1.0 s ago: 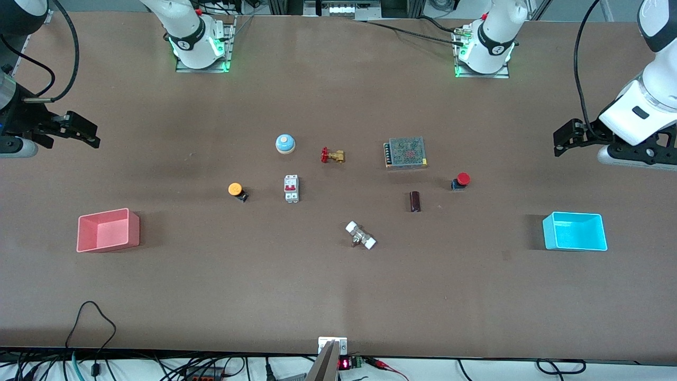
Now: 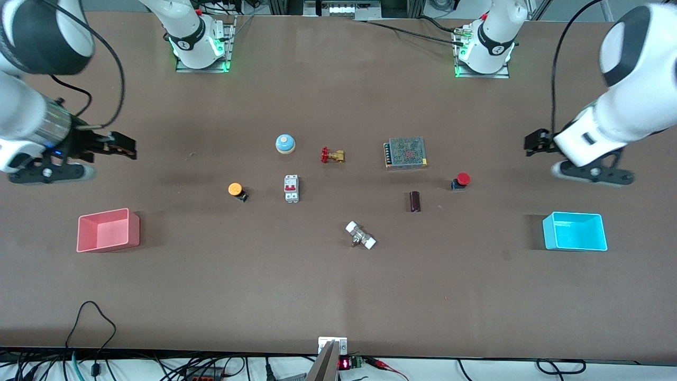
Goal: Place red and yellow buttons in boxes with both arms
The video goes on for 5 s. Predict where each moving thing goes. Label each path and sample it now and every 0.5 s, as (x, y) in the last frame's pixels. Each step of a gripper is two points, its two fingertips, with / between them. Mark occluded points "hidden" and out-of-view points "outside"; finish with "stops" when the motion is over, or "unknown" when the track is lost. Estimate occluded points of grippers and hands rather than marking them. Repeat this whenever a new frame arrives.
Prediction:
yellow button: (237, 192) (237, 192) (237, 192) (237, 192) (237, 192) (237, 192) (237, 192) (236, 192) (219, 194) (149, 209) (94, 223)
red button: (460, 181) hidden hidden hidden hidden hidden hidden (584, 224) (580, 225) (575, 225) (571, 224)
robot's left gripper: (527, 153)/(566, 160) (472, 182)/(505, 186) (451, 187)/(480, 188) (445, 183)/(471, 184) (451, 184)/(463, 184) (480, 189)/(494, 189) (551, 206)/(566, 207) (572, 227)/(586, 229) (565, 227)/(578, 228) (558, 227)/(580, 229) (576, 222)/(607, 226)
robot's right gripper: (96, 160)/(135, 157) (158, 189)/(192, 187) (191, 195)/(221, 200) (215, 194)/(242, 201) (219, 192)/(246, 198) (225, 191)/(251, 197) (230, 193)/(248, 197) (234, 195)/(244, 197) (218, 199)/(229, 200) (129, 211)/(142, 208) (89, 235)/(102, 230)

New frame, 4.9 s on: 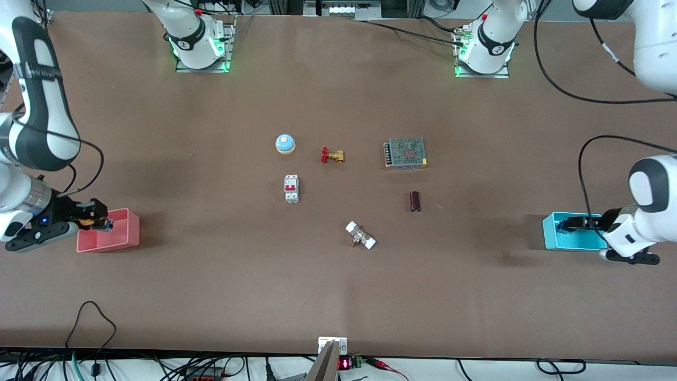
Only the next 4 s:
yellow button: (93, 220) (96, 233) stops
robot's left gripper: (568, 225)/(598, 228) (581, 205)/(618, 211) (553, 166)/(595, 172) (561, 164)/(607, 169) (560, 137)/(602, 141) (555, 136)/(597, 141) stops
robot's right gripper: (91, 228)/(104, 224) (92, 240)/(104, 236) (97, 237)/(108, 233) (99, 238)/(111, 234) (102, 238)/(113, 234) (94, 240)/(119, 232) (83, 237)/(113, 227) (56, 203)/(95, 190) (50, 145)/(93, 138)

